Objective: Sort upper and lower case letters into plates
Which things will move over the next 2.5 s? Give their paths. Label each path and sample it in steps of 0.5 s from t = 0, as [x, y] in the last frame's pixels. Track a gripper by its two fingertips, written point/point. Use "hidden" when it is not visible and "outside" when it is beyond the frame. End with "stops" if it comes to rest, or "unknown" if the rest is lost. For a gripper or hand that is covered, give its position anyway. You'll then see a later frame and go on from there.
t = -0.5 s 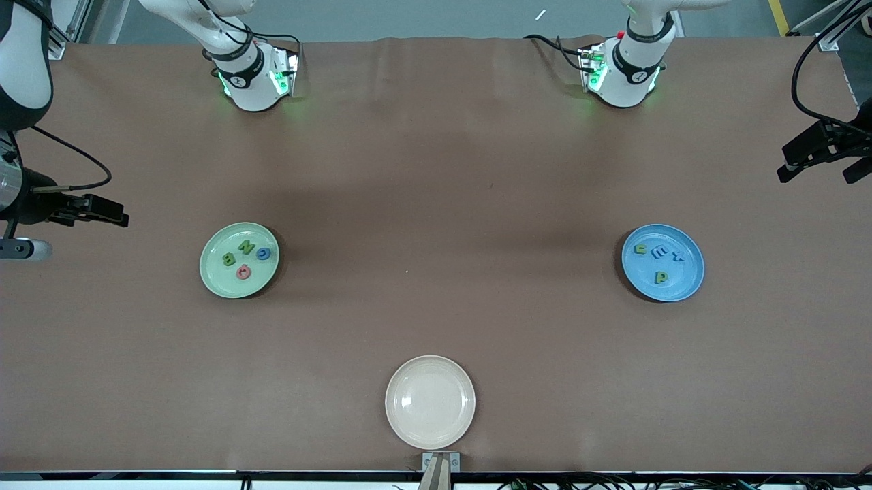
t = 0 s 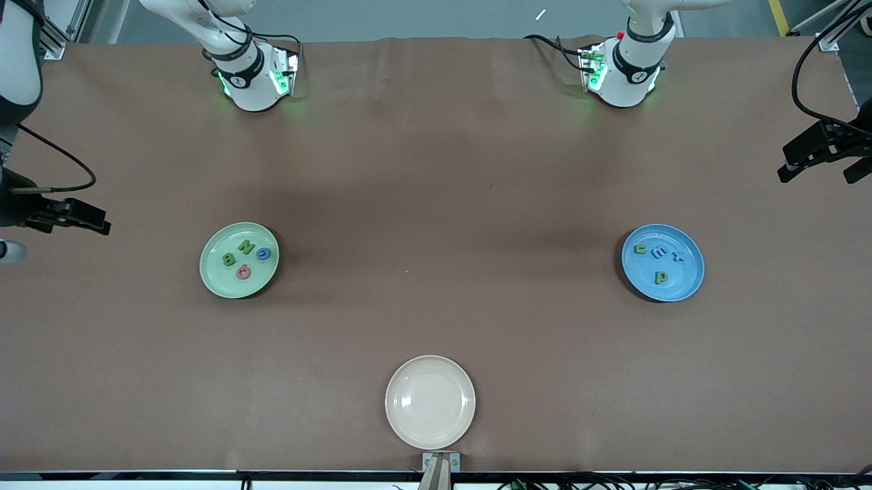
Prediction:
robot's right gripper: [55, 229]/[107, 230] [51, 229]/[103, 230] [69, 225]/[119, 226] [62, 199]/[114, 199] [64, 170]/[116, 170] [61, 165]/[113, 165]

